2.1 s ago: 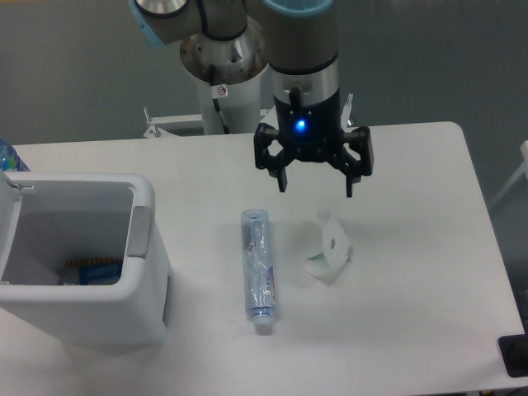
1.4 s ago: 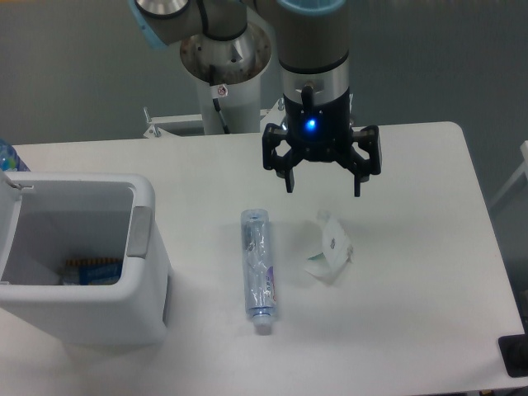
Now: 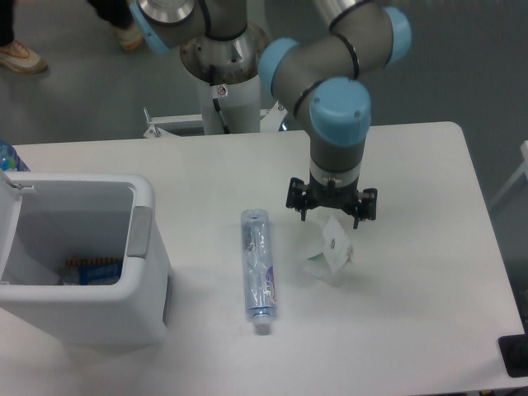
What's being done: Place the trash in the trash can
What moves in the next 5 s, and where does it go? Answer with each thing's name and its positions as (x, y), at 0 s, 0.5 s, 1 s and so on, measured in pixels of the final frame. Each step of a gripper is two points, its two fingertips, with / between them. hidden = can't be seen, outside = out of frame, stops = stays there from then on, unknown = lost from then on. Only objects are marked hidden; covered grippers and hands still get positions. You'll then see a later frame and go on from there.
crumpled white plastic wrapper: (331, 248) (331, 248) (331, 248) (329, 260) (316, 274) (281, 283) (189, 258) (94, 234) (62, 228) (92, 267) (92, 267)
gripper: (353, 223)/(305, 216) (356, 239)/(312, 231) (342, 243)/(325, 240) (343, 246)/(343, 246) (341, 264)/(341, 264) (318, 275)/(318, 275) (223, 242)/(223, 242) (132, 222)/(132, 222) (102, 213)/(80, 205) (137, 219)/(67, 193) (239, 237)/(173, 230)

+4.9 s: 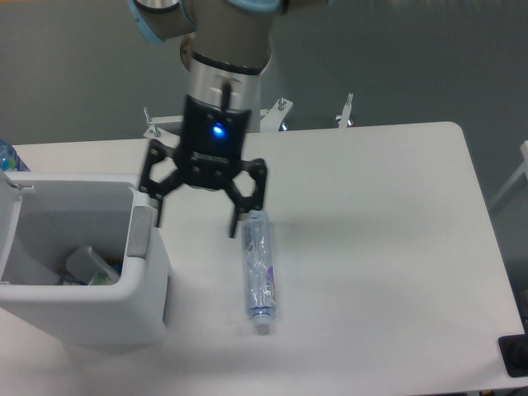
clear plastic bottle: (258, 269) (258, 269) (258, 269) (258, 269) (258, 269) (258, 269) (258, 269) (259, 269) (259, 269) (261, 268) (270, 269)
gripper: (229, 235)/(162, 226) (299, 256)/(239, 256) (321, 293)/(267, 295) (316, 310)/(266, 312) (300, 319)/(252, 319) (291, 324)/(244, 325) (284, 326)/(241, 326) (281, 326)/(249, 327) (278, 326)/(257, 326) (274, 327)/(258, 327) (278, 326)/(266, 326)

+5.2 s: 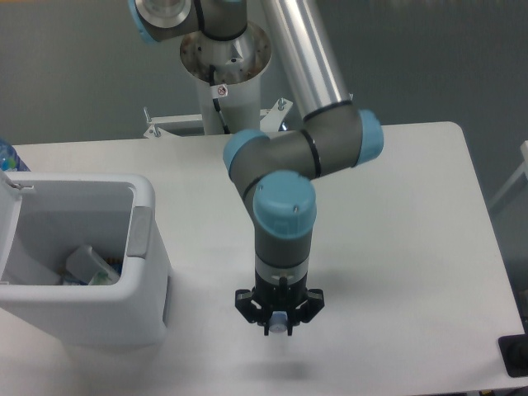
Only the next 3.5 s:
clear plastic bottle: (275, 269) (264, 256) (252, 244) (210, 218) (124, 218) (93, 232) (82, 249) (70, 266)
gripper: (286, 328)/(272, 328) (315, 346)/(297, 345) (303, 302)/(283, 302) (246, 260)/(224, 257) (137, 264)/(112, 257) (75, 293)/(50, 286) (78, 315)/(31, 300) (100, 315)/(21, 286)

